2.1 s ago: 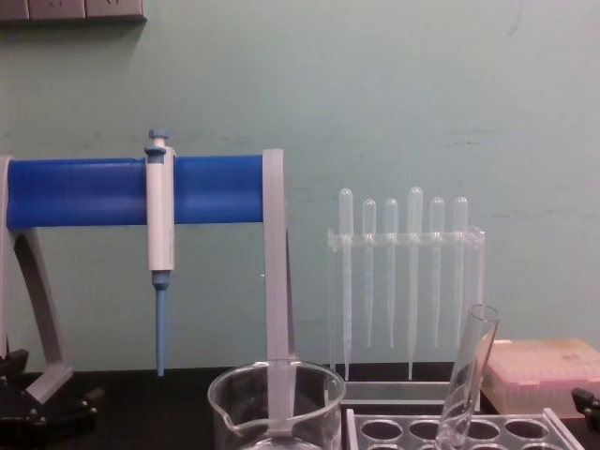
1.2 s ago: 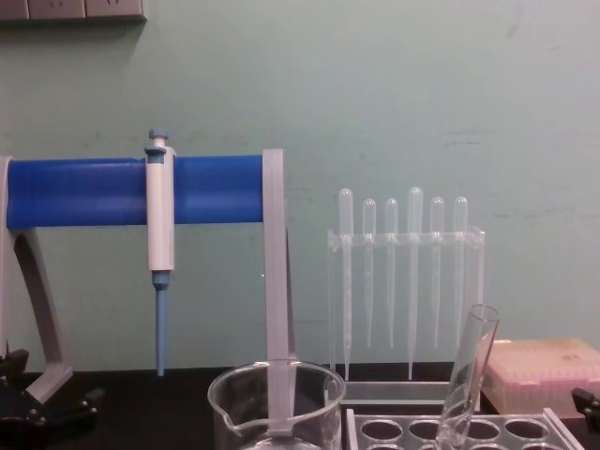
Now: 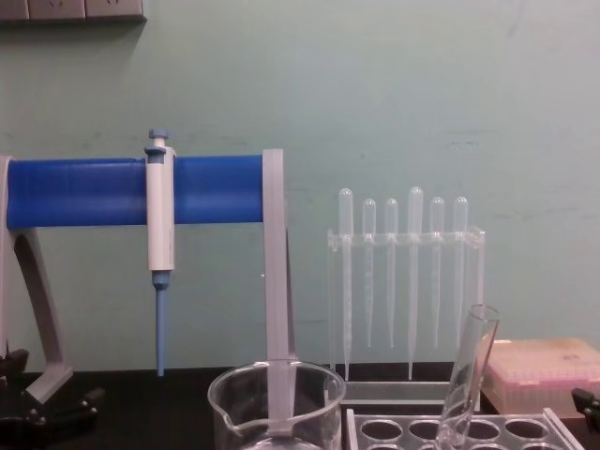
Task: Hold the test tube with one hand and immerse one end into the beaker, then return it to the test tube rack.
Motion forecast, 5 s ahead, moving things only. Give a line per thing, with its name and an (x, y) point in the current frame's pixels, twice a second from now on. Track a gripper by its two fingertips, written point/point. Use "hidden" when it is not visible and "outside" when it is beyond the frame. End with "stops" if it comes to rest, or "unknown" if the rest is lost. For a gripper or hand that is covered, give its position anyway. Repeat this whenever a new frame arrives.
robot's right gripper: (580, 399)/outside (581, 399)/outside (580, 398)/outside (581, 399)/outside (581, 399)/outside (580, 399)/outside (580, 398)/outside (591, 359)/outside outside outside (512, 413)/(563, 356)

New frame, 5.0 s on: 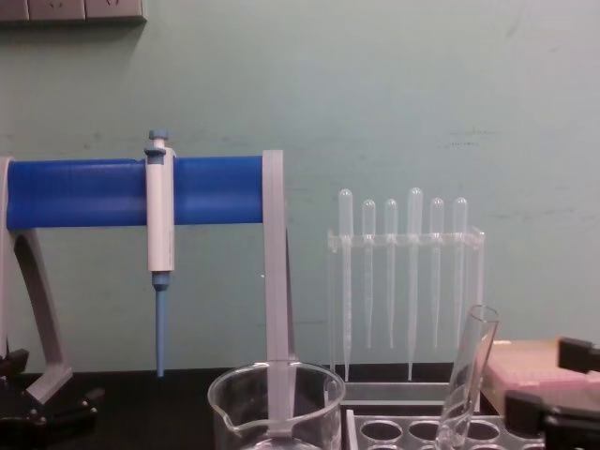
glass test tube: (460, 408) (460, 408) (460, 408) (460, 408) (461, 408) (461, 397) (457, 349) (449, 286) (440, 259) (438, 251) (438, 249)
robot's right gripper: (512, 413)/(563, 356) (438, 379)/(494, 330) (423, 381)/(481, 336) (430, 372)/(474, 339) (448, 360)/(464, 348) (450, 358)/(463, 347) (442, 296)/(453, 287) (438, 215)/(449, 208) (424, 185)/(435, 179) (422, 178)/(433, 172) (423, 178)/(434, 172)

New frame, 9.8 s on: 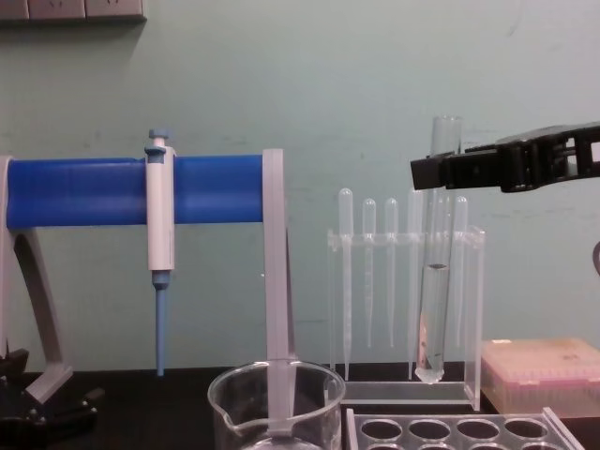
glass test tube: (438, 249) (438, 249) (438, 249) (438, 249) (438, 249) (438, 249) (438, 249) (438, 249) (430, 234) (379, 228) (316, 226)
robot's right gripper: (423, 177)/(434, 172) (423, 177)/(434, 172) (423, 177)/(434, 172) (423, 177)/(434, 172) (423, 177)/(434, 172) (423, 177)/(434, 172) (423, 177)/(434, 172) (423, 177)/(434, 172) (417, 167)/(428, 162) (341, 85)/(354, 83) (289, 137)/(302, 134)

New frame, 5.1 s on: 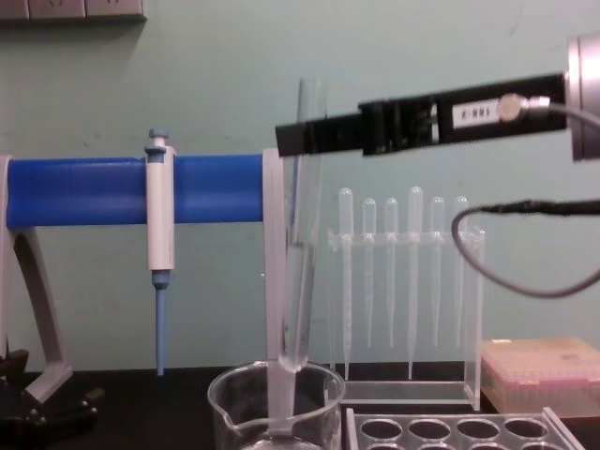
glass test tube: (304, 225) (298, 277) (292, 329) (291, 361) (286, 376) (290, 386) (297, 397) stops
robot's right gripper: (288, 152)/(301, 148) (277, 225)/(290, 218) (270, 272)/(283, 264) (271, 298)/(285, 289) (268, 317)/(281, 307) (271, 330)/(284, 319) (277, 342)/(290, 331) stops

